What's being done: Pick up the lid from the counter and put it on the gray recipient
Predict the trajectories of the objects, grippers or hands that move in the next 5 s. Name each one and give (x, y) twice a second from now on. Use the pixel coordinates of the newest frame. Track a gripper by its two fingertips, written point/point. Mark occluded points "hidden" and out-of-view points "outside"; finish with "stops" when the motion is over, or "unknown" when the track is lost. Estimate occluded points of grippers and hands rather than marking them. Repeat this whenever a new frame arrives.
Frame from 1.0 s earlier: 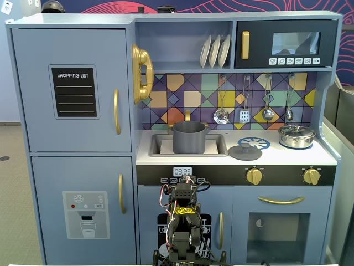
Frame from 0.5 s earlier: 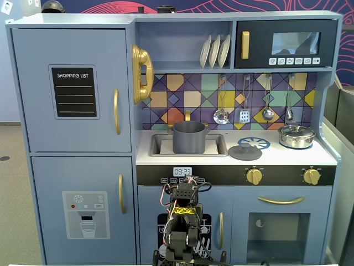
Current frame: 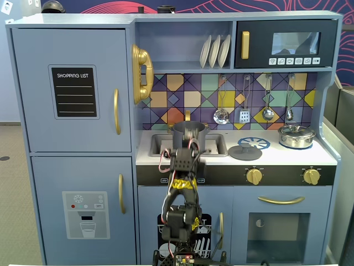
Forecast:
gray pot lid: (245, 152) (245, 152) (245, 152) (245, 152) (246, 151) (243, 146) (236, 134) (215, 122) (198, 120) (190, 124) (189, 125)
black robot gripper: (195, 155)/(190, 155) (225, 145)/(213, 143) (246, 147)/(233, 146) (250, 149)/(239, 148) (249, 147)/(241, 147) (246, 142)/(240, 141) (238, 129)/(232, 129) (217, 119)/(210, 118) (200, 116)/(194, 116) (192, 119)/(186, 119) (192, 121)/(186, 121)

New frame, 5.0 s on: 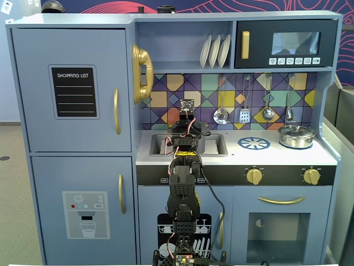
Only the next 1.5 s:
black robot gripper: (192, 121)/(186, 121) (199, 122)/(188, 121) (192, 146)/(183, 146) (190, 187)/(185, 187)

